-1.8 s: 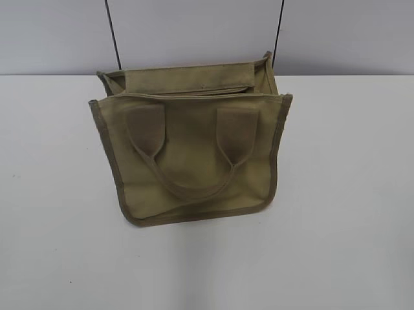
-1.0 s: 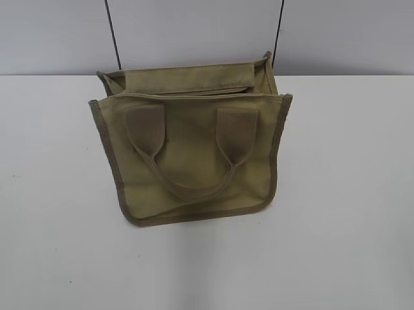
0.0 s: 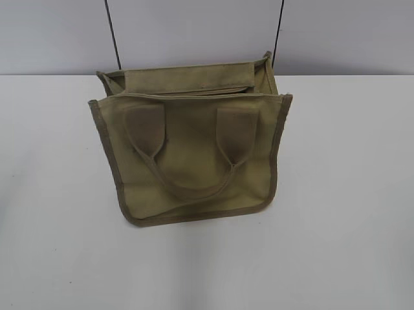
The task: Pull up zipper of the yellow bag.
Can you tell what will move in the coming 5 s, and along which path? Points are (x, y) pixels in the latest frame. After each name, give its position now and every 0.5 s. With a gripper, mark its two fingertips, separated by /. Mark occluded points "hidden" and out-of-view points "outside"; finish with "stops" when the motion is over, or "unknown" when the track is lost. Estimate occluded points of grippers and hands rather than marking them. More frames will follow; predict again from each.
robot's left gripper: outside outside (67, 139)/(87, 152) (106, 162)/(117, 174) (121, 139)/(131, 151) (130, 134)/(140, 144) (133, 142)/(142, 151) (129, 145)/(131, 146) (97, 118)/(97, 118) (86, 108)/(86, 108) (76, 88)/(77, 89)

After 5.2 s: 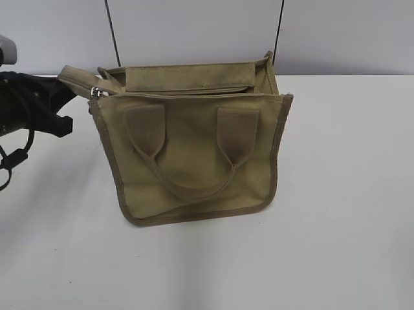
yellow canvas bag: (189, 139) (189, 139) (189, 139) (189, 139) (189, 139) (188, 139) (187, 139) (186, 139) (183, 138) (182, 138) (179, 137)
robot's left gripper: (76, 86)/(76, 86) (85, 66)/(85, 66) (83, 53)/(83, 53) (83, 53)/(83, 53) (85, 58)/(86, 58) (83, 58)/(83, 58) (82, 57)/(83, 58) (83, 57)/(83, 57) (84, 53)/(84, 53) (87, 46)/(87, 46) (84, 42)/(85, 42)
robot's right gripper: outside outside outside (338, 123)/(373, 108) (160, 60)/(199, 56) (86, 59)/(122, 66) (79, 81)/(111, 89) (75, 86)/(101, 94) (73, 92)/(98, 102) (74, 93)/(96, 103) (79, 97)/(92, 105)

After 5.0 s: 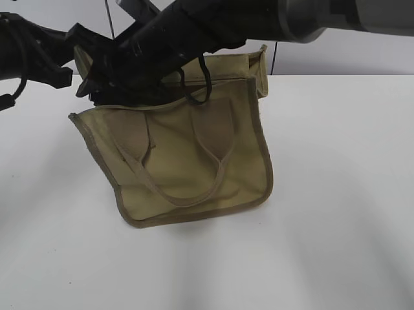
yellow canvas bag: (179, 137) (180, 138) (186, 139) (188, 139) (187, 139) (186, 138) (185, 138) (182, 137) stops
robot's left gripper: (84, 42)/(84, 43) (81, 47)/(82, 47) (79, 49)/(79, 50) (82, 87)/(83, 87) (62, 77)/(62, 77) (60, 65)/(61, 65) (61, 64)/(61, 64) (63, 60)/(63, 60) (64, 58)/(65, 58) (65, 57)/(65, 58) (50, 60)/(50, 60)
robot's right gripper: (79, 97)/(92, 105) (83, 104)/(88, 106) (103, 83)/(109, 85) (129, 88)/(134, 89) (157, 83)/(157, 83) (106, 80)/(131, 90) (95, 78)/(121, 91) (96, 84)/(115, 94) (90, 99)/(99, 103) (95, 101)/(99, 104) (113, 85)/(117, 87)

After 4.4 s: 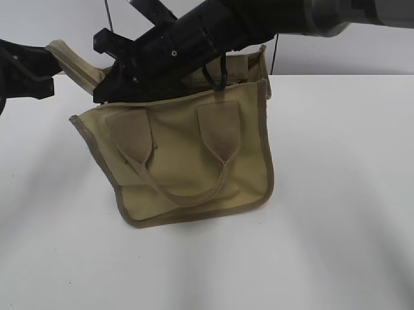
yellow canvas bag: (179, 137) (181, 137) (183, 137) (183, 136) (185, 134) (188, 134) (187, 137) (190, 138) stops
robot's left gripper: (65, 56)/(66, 57) (56, 61)/(56, 61) (47, 61)/(48, 61) (45, 60)/(46, 60) (45, 60)/(45, 60) (48, 59)/(49, 59) (17, 68)/(51, 73) (8, 144)/(47, 149) outside/(18, 233) outside outside
robot's right gripper: (94, 99)/(99, 101) (108, 86)/(112, 89) (127, 94)/(131, 96) (189, 89)/(192, 90) (251, 77)/(252, 77) (261, 80)/(261, 80) (254, 58)/(287, 64) (316, 12)/(352, 9) (412, 109)/outside outside outside

